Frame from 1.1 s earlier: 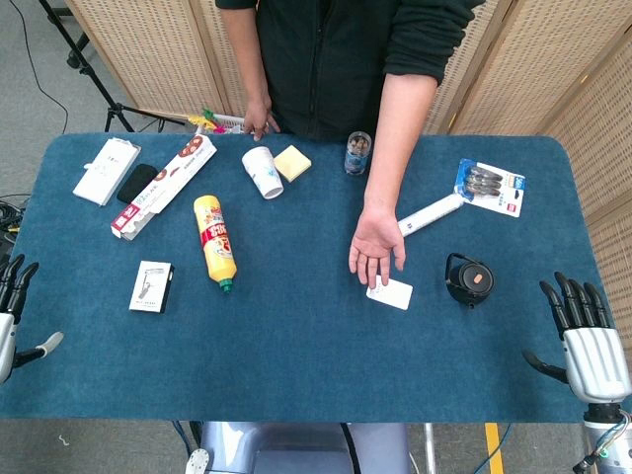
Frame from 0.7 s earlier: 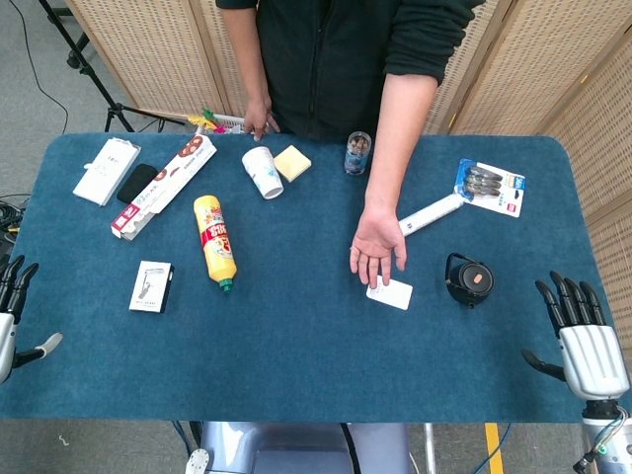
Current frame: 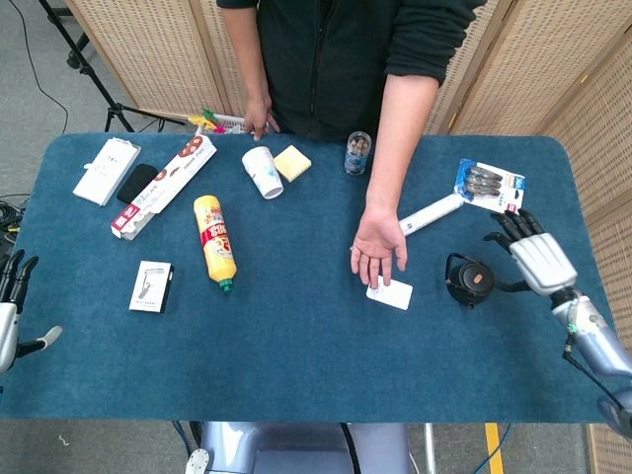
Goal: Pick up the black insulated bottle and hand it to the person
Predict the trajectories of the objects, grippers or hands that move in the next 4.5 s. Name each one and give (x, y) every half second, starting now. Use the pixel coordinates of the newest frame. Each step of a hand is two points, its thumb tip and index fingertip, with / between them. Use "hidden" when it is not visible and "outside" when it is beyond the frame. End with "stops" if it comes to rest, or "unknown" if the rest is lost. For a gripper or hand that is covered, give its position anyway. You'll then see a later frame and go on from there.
black insulated bottle: (470, 281) (470, 281) (469, 280) (456, 276) (460, 279) (493, 275) (474, 255) (423, 247) (396, 256) (396, 263)
right robot hand: (496, 285)/(484, 238) (465, 276)/(452, 236) (455, 275)/(439, 242) (450, 271)/(441, 248) (464, 276)/(461, 254) (496, 276)/(501, 249) (490, 257)/(488, 225) (435, 248)/(431, 213) (406, 258)/(395, 217) (412, 274)/(388, 212)
human hand on the right: (402, 270)/(387, 285) (400, 271)/(385, 285) (403, 270)/(388, 284) (404, 271)/(389, 285) (407, 270)/(393, 285) (408, 270)/(393, 285) (409, 268)/(394, 284) (409, 268)/(395, 285) (411, 267)/(395, 285) (416, 264)/(397, 283)

